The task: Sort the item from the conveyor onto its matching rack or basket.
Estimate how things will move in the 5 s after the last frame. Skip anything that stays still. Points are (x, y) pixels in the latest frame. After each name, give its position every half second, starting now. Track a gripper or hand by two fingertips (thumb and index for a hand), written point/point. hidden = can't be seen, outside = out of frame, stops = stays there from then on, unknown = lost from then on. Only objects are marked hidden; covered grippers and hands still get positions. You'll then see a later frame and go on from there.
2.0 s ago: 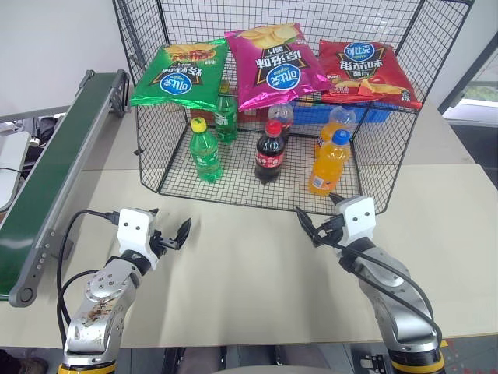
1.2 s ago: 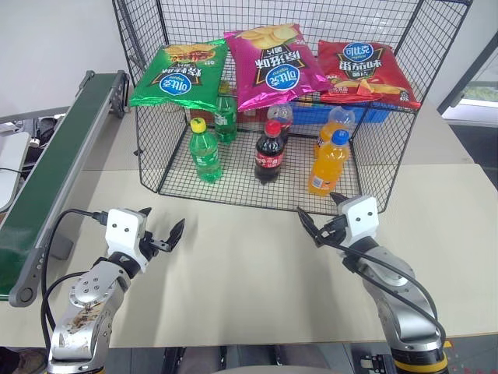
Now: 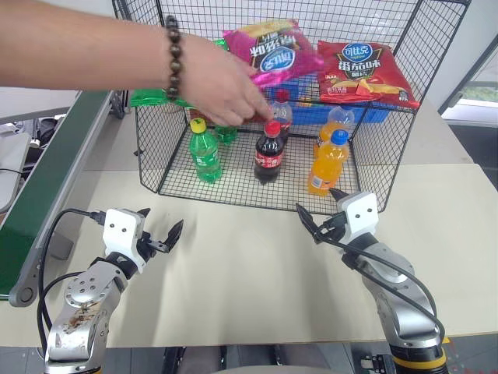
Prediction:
pink chip bag: (272, 53) (56, 2) (70, 79) (89, 101) (72, 132) (56, 163) (40, 193) (31, 209) (37, 174) (154, 104) (199, 87)
left gripper: (150, 208)/(184, 220) (151, 206)/(184, 219) (132, 215)/(167, 225) (130, 217)/(165, 225) (96, 216)/(122, 230) (55, 215)/(70, 237) (14, 213)/(19, 243) (12, 221)/(11, 231) (8, 192)/(9, 203) (128, 118)/(126, 126) (173, 101)/(172, 108)
right gripper: (296, 203)/(329, 189) (295, 203)/(328, 189) (293, 205)/(325, 190) (290, 205)/(322, 189) (277, 195)/(306, 172) (262, 181)/(287, 150) (247, 167)/(268, 128) (247, 164)/(269, 126) (249, 161)/(272, 123) (260, 136)/(290, 100) (272, 129)/(307, 97)
human hand: (258, 71)/(272, 118) outside (31, 85)/(43, 96) (56, 107)/(58, 126) outside outside outside outside outside outside outside

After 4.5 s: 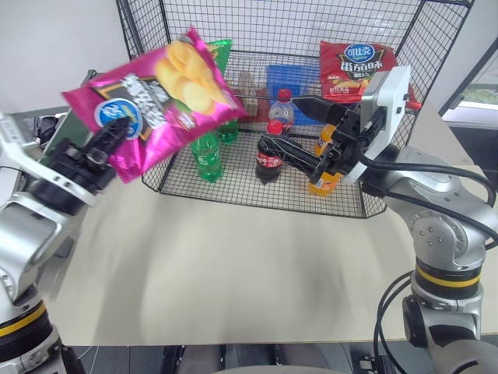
pink chip bag: (154, 104) (199, 87) (243, 70) (265, 66) (265, 65) (265, 65) (260, 64) (258, 64) (276, 57) (261, 65) (257, 65)
left gripper: (128, 118)/(126, 126) (173, 101)/(172, 108) (218, 83)/(218, 90) (250, 62)/(249, 72) (239, 78)/(236, 110) (202, 51)/(197, 95) (175, 82)/(209, 104) (163, 101)/(193, 124) (163, 103)/(192, 125) (174, 105)/(202, 129) (175, 108)/(203, 130)
right gripper: (260, 136)/(290, 100) (272, 129)/(307, 97) (283, 121)/(323, 93) (286, 120)/(329, 94) (279, 129)/(319, 103) (259, 128)/(293, 97) (240, 126)/(268, 76) (238, 109)/(251, 81) (261, 84)/(265, 80) (259, 101)/(264, 96) (266, 102)/(264, 94)

